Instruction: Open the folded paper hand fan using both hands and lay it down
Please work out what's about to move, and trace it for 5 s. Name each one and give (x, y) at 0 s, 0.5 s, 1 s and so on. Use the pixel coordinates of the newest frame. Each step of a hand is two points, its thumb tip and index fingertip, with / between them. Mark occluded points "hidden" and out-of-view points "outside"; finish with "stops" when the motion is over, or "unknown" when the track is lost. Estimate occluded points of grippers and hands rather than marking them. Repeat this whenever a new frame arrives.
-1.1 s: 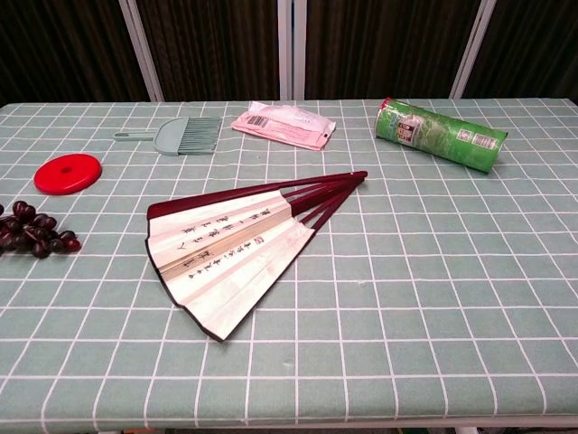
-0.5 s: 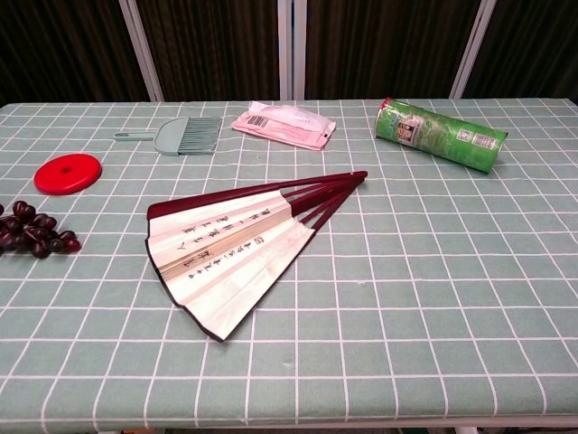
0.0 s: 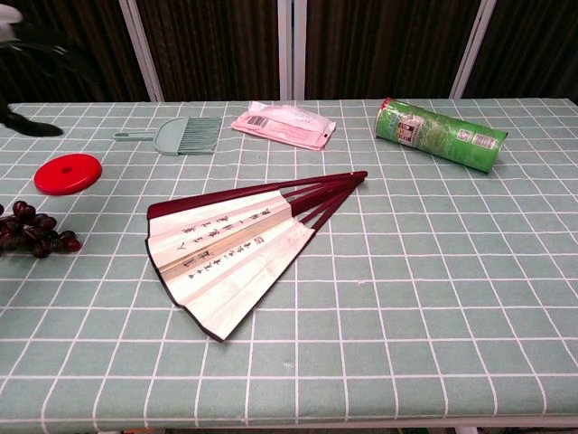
folding paper fan with dark red ribs: (239, 241) (239, 241) (239, 241) (238, 242) (237, 243) (227, 216) (185, 102) (185, 77) (201, 69) (219, 54) (240, 56)
left robot hand: (61, 132)/(98, 80) (184, 168)/(198, 141) (222, 189)/(229, 172) (239, 200)/(239, 186) (249, 204)/(241, 192) (248, 168)/(234, 153) (209, 46)/(183, 31) outside outside outside outside
right robot hand: outside outside outside outside outside outside (545, 158)/(504, 128) (399, 127)/(368, 97) (302, 90)/(296, 75) (269, 66)/(284, 60) (305, 48)/(330, 39)

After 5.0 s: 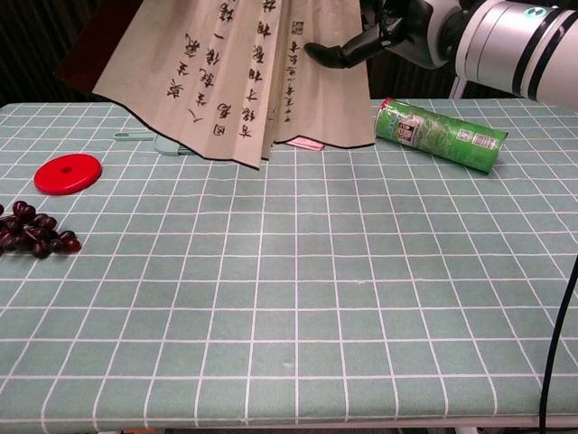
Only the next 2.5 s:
folding paper fan with dark red ribs: (240, 56) (253, 47) (275, 91) (303, 123) (317, 175) (327, 207)
left robot hand: outside (149, 43)/(122, 23) (153, 108)/(144, 93) (160, 145)/(157, 133) (157, 200)/(211, 143) (137, 180)/(187, 94)
right robot hand: (305, 48)/(330, 39) (377, 37)/(399, 25) (419, 79)/(414, 36) (450, 113)/(438, 90) (471, 189)/(438, 121) (493, 223)/(448, 128)

